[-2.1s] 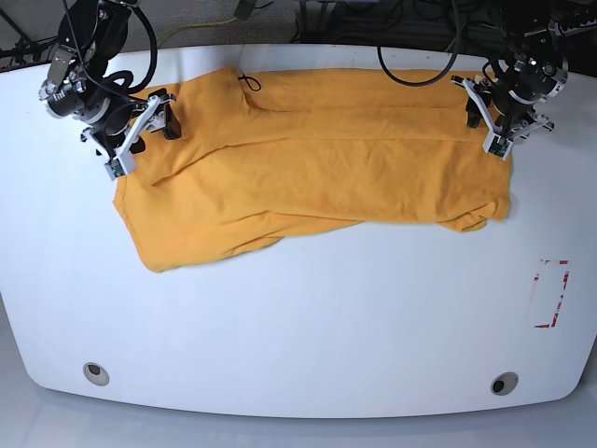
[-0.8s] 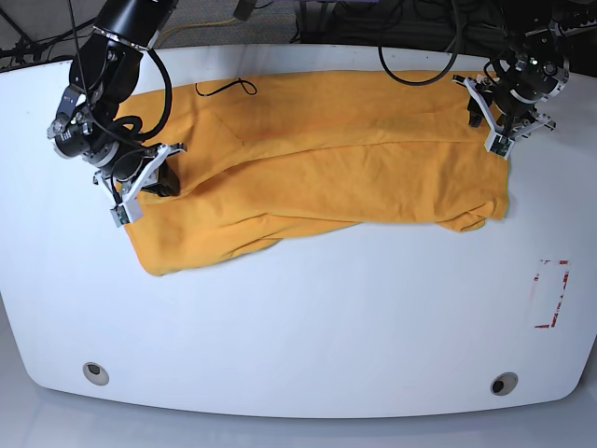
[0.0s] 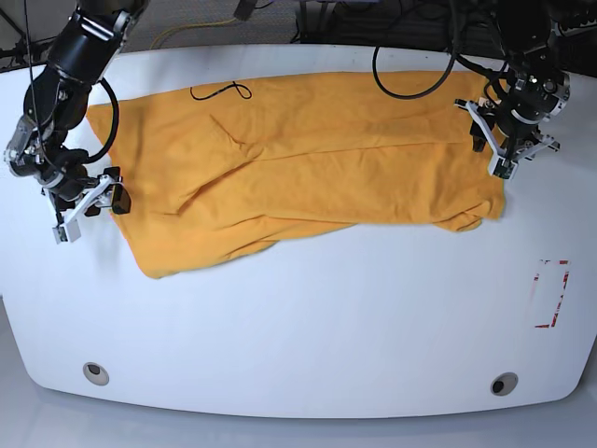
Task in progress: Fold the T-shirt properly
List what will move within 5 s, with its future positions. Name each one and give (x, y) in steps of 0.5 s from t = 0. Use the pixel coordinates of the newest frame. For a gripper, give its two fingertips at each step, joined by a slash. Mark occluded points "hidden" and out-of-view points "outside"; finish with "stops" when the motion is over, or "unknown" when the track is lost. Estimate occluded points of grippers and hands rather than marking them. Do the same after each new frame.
orange T-shirt: (295, 161) (295, 161) (295, 161) (295, 161) (295, 161) (295, 161) (296, 162) (299, 163) (302, 163) (306, 166) (311, 168)
robot's left gripper: (497, 165)/(479, 158) (515, 182)/(496, 177) (515, 189)/(497, 183) (536, 223)/(494, 217) (509, 247)/(472, 247) (476, 243)/(449, 241) (474, 238)/(469, 237) (505, 234)/(473, 231) (506, 228)/(475, 225) (490, 232)/(488, 232) (507, 264)/(505, 264)
robot's right gripper: (124, 218)/(98, 219) (123, 269)/(99, 265) (161, 280)/(138, 275) (167, 276)/(157, 274) (167, 275)/(157, 273) (167, 276)/(157, 274) (166, 276)/(156, 274) (165, 276)/(156, 274) (166, 276)/(157, 274) (166, 276)/(157, 274) (153, 289)/(143, 288)

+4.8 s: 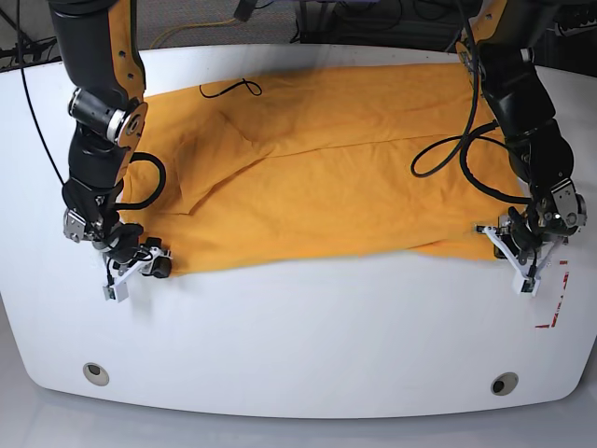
orange T-shirt: (310, 168) (312, 169) (314, 169) (315, 169) (313, 176) (318, 184) (308, 165) (301, 148) stops
robot's left gripper: (502, 257)/(500, 257) (508, 271)/(506, 271) (509, 273)/(507, 272) (510, 273)/(508, 272) (510, 273)/(509, 273) (522, 277)/(520, 276) (522, 216)/(520, 215) (515, 161)/(512, 160) (538, 183)/(510, 171) (525, 163)/(498, 152) (525, 157)/(499, 146)
robot's right gripper: (165, 277)/(155, 275) (135, 297)/(124, 296) (155, 286)/(132, 284) (176, 284)/(162, 282) (169, 287)/(168, 287) (137, 291)/(135, 291) (136, 246)/(135, 246) (140, 199)/(133, 201) (126, 219)/(89, 225) (163, 258)/(131, 260) (199, 244)/(176, 245)

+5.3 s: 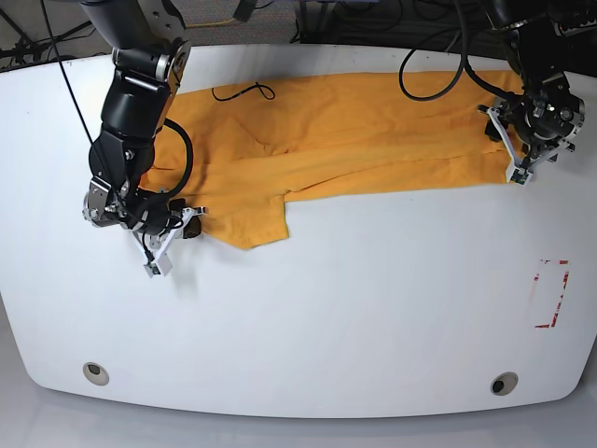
orange T-shirt: (302, 146) (305, 144) (310, 142) (315, 140) (315, 140) (315, 141) (317, 143) (286, 154) (266, 160) stops
robot's left gripper: (523, 154)/(497, 143) (522, 154)/(496, 143) (522, 154)/(496, 143) (534, 179)/(506, 175) (549, 140)/(521, 142) (524, 137)/(497, 137) (508, 141)/(503, 140) (432, 168)/(426, 165) (354, 181)/(348, 178) (346, 191)/(324, 177) (351, 210)/(322, 196)
robot's right gripper: (197, 233)/(196, 233) (173, 236)/(172, 237) (154, 166)/(152, 166) (155, 151)/(127, 156) (196, 157)/(172, 164) (193, 151)/(170, 155) (184, 156)/(168, 159) (182, 157)/(165, 159) (182, 156)/(165, 159) (181, 155)/(164, 158) (172, 174)/(155, 179)

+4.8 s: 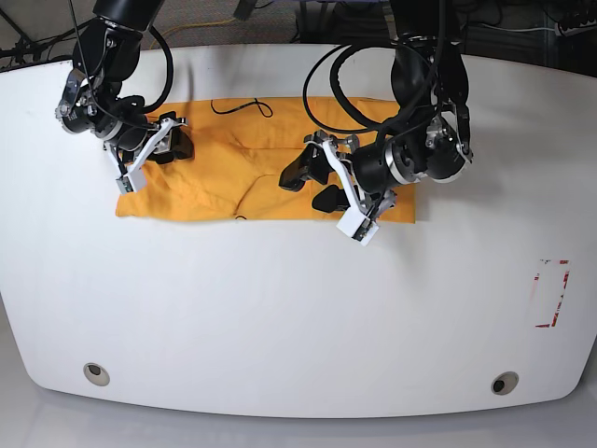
orange T-shirt: (265, 160) (265, 160) (265, 160) (268, 158) (260, 163) (273, 171) (300, 176) stops
robot's left gripper: (319, 209)/(291, 192) (409, 182)/(381, 170) (398, 164)/(390, 161) (402, 159)/(394, 156) (402, 159)/(394, 156) (370, 160)/(362, 157) (355, 153)/(347, 150) (355, 153)/(348, 149) (424, 184)/(416, 181) (457, 169)/(448, 166) (453, 164)/(445, 160)
robot's right gripper: (186, 158)/(170, 161) (127, 173)/(105, 172) (122, 175)/(102, 165) (173, 179)/(153, 175) (150, 184)/(147, 184) (200, 188)/(197, 189) (281, 201)/(278, 202) (343, 182)/(316, 201) (329, 175)/(294, 203) (272, 177)/(236, 195) (362, 129)/(331, 160)

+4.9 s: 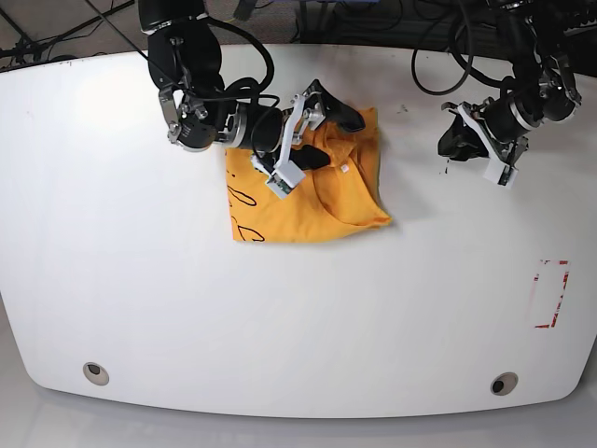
orange T-shirt: (304, 177) (304, 177) (304, 176) (304, 176) (304, 176) (304, 175) (311, 170) (347, 175) (392, 180) (399, 181) (399, 180)
robot's left gripper: (454, 164)/(445, 160) (460, 179)/(451, 175) (445, 182)/(436, 177) (389, 168)/(382, 160) (339, 156)/(332, 148) (344, 145)/(337, 137) (376, 182)/(369, 175) (406, 221)/(400, 214) (441, 260)/(434, 253) (436, 205)/(420, 192) (425, 179)/(404, 171)
robot's right gripper: (356, 134)/(324, 163) (334, 153)/(301, 184) (372, 108)/(345, 143) (291, 194)/(255, 216) (247, 246)/(233, 250) (248, 231)/(234, 237) (249, 195)/(235, 204) (284, 158)/(270, 169) (374, 129)/(362, 144) (365, 141)/(353, 157) (294, 170)/(280, 182)

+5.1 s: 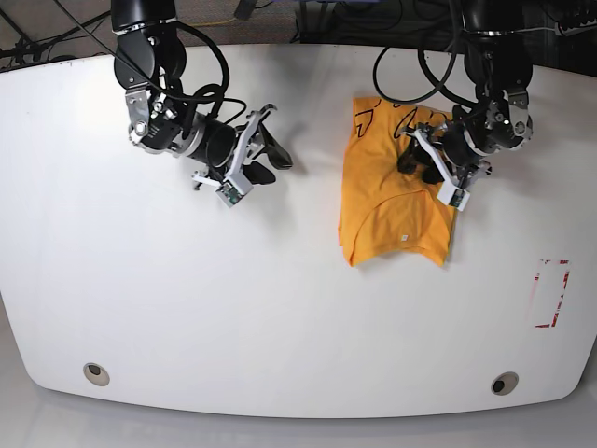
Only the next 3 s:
orange T-shirt: (399, 180) (562, 164) (595, 157) stops
robot's left gripper: (432, 179)/(411, 172) (583, 155)/(564, 153) outside (559, 194)/(534, 190) (464, 122)/(438, 115) (449, 13)/(424, 6) outside
robot's right gripper: (288, 169)/(274, 181) (269, 155)/(254, 167) (269, 150)/(254, 162) (211, 181)/(194, 193) (165, 137)/(148, 143) (170, 42)/(154, 47) outside

